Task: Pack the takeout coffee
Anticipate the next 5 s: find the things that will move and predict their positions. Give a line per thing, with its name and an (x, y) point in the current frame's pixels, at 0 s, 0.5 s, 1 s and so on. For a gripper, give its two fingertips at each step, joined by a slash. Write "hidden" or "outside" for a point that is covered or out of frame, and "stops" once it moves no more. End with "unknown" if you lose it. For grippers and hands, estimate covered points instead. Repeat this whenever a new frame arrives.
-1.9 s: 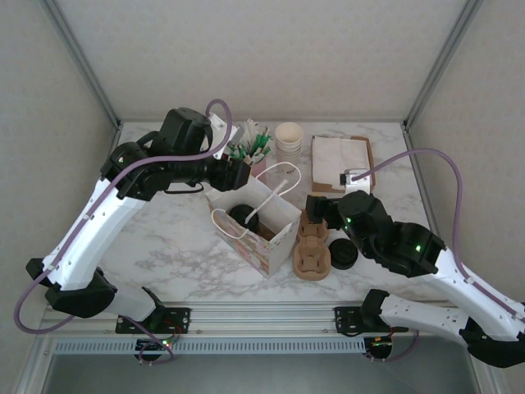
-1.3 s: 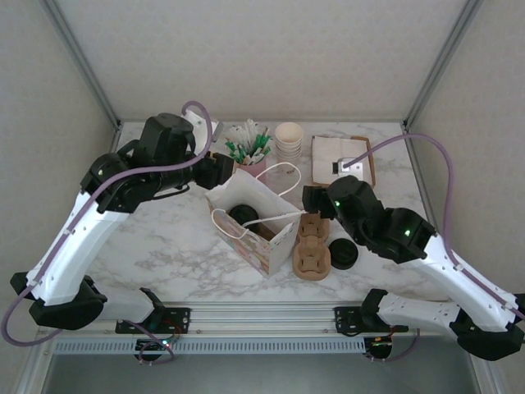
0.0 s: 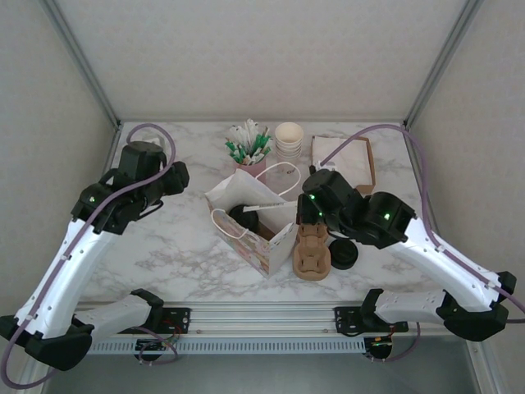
robot's left gripper: (165, 173)/(182, 170) (155, 173)/(171, 170) (156, 174)/(172, 171) (161, 176)/(178, 174) (185, 179)/(202, 179) (203, 184)/(219, 187) (217, 192)/(230, 195) (213, 180)/(228, 185) (217, 189)/(232, 194) (229, 195)/(234, 196) (221, 183)/(221, 183)
robot's right gripper: (302, 201)/(303, 201) (295, 188)/(295, 188) (309, 189)/(309, 189) (286, 202)/(290, 198) (282, 195)/(306, 176) (283, 198)/(308, 177) (281, 201)/(306, 179) (282, 203)/(306, 181) stops

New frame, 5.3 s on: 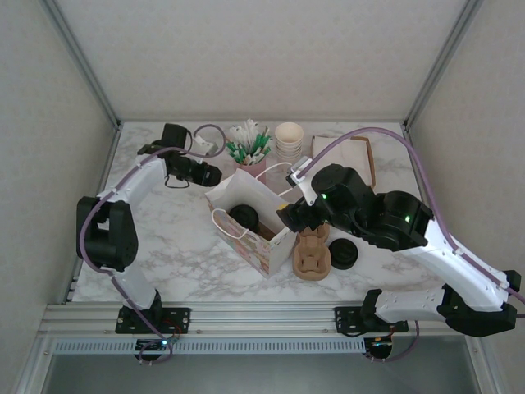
brown wrapped straw: hidden hidden hidden (217, 183) (196, 166) (206, 167) (214, 173) (215, 177) (220, 154) (243, 117) (249, 130)
robot's left gripper: (215, 178)/(225, 182) (218, 189)/(237, 197) (227, 194)/(235, 198) (223, 191)/(224, 191) (198, 162)/(199, 162) (219, 162)/(219, 162) (226, 168)/(226, 168) (226, 168)/(226, 168) (214, 158)/(227, 176) (176, 142)/(207, 160) (163, 165)/(196, 171)
robot's right gripper: (282, 206)/(307, 184) (279, 210)/(303, 188) (276, 211)/(300, 189) (279, 209)/(303, 188) (270, 184)/(300, 164) (224, 174)/(246, 155) (209, 170)/(222, 152) (199, 163)/(203, 156) (207, 141)/(207, 141) (252, 96)/(252, 96) (247, 112)/(247, 112)

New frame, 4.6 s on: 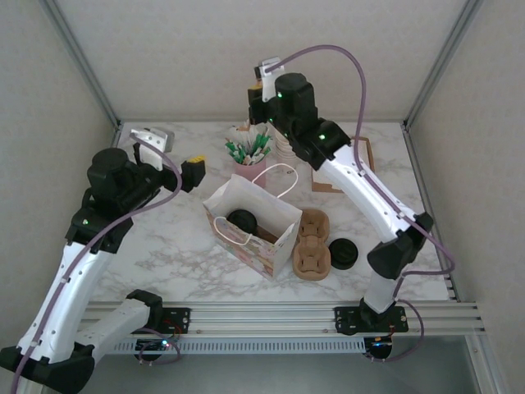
brown wrapped straw: (249, 110) (249, 135) (251, 146) stops
white paper napkin: (340, 162) (340, 162) (340, 162) (340, 162) (340, 162) (340, 162) (340, 162) (342, 155) (342, 132) (319, 143) (296, 153)
robot's left gripper: (172, 142)/(205, 156) (164, 168)/(197, 174) (158, 170)/(192, 173) (154, 171)/(188, 173) (154, 173)/(188, 175) (155, 173)/(189, 174) (156, 174)/(190, 175) (156, 174)/(190, 175) (153, 164)/(188, 170) (185, 155)/(214, 182) (218, 163)/(240, 202)
robot's right gripper: (253, 90)/(253, 90) (247, 119)/(248, 119) (243, 137)/(254, 135) (256, 107)/(285, 105) (337, 141)/(361, 149) (336, 169)/(357, 173) (339, 169)/(351, 171) (343, 168)/(343, 169) (355, 134)/(355, 134) (336, 150)/(336, 150) (307, 164)/(307, 164)

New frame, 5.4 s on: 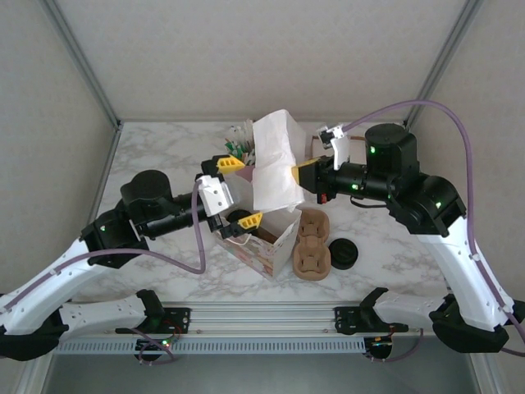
white paper napkin: (278, 162) (266, 170) (264, 169) (264, 168) (266, 177) (263, 190) (261, 200) (262, 207) (265, 210) (268, 214) (269, 218)
robot's left gripper: (245, 169)/(263, 212) (254, 164)/(271, 207) (258, 160)/(278, 202) (254, 163)/(273, 201) (263, 179)/(271, 199) (264, 195)/(265, 198) (262, 199)/(263, 200) (269, 201)/(270, 204) (273, 202)/(274, 217) (270, 211)/(270, 215) (263, 217)/(263, 221)
robot's right gripper: (293, 171)/(294, 171) (279, 184)/(279, 184) (262, 194)/(262, 194) (256, 191)/(256, 191) (254, 192)/(254, 192) (260, 188)/(268, 180) (290, 186)/(310, 173) (334, 185)/(358, 180) (339, 184)/(364, 181) stops

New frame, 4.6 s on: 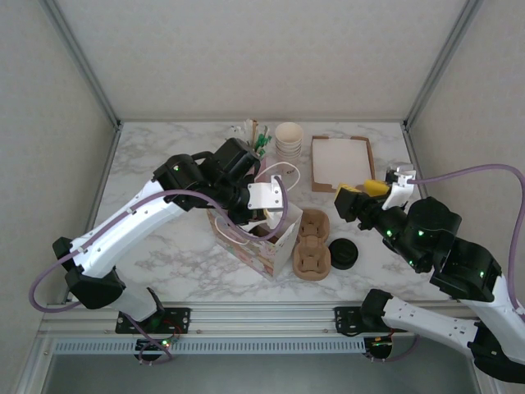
white paper napkin: (269, 214) (269, 219) (269, 223) (267, 222) (263, 221) (261, 221) stops
robot's left gripper: (268, 212)/(268, 216) (263, 218)/(262, 222) (263, 220)/(263, 226) (264, 211)/(264, 233) (261, 189)/(266, 227) (214, 139)/(243, 170) (141, 148)/(180, 147) (126, 185)/(159, 176) (138, 192)/(168, 185) (146, 190)/(175, 185) (151, 189)/(179, 185)
robot's right gripper: (339, 185)/(363, 182) (338, 186)/(363, 183) (338, 185)/(364, 183) (338, 186)/(363, 184) (338, 186)/(363, 184) (337, 182)/(374, 180) (336, 179)/(373, 178) (356, 186)/(388, 192) (349, 194)/(378, 199) (347, 191)/(375, 195) (346, 183)/(373, 186)

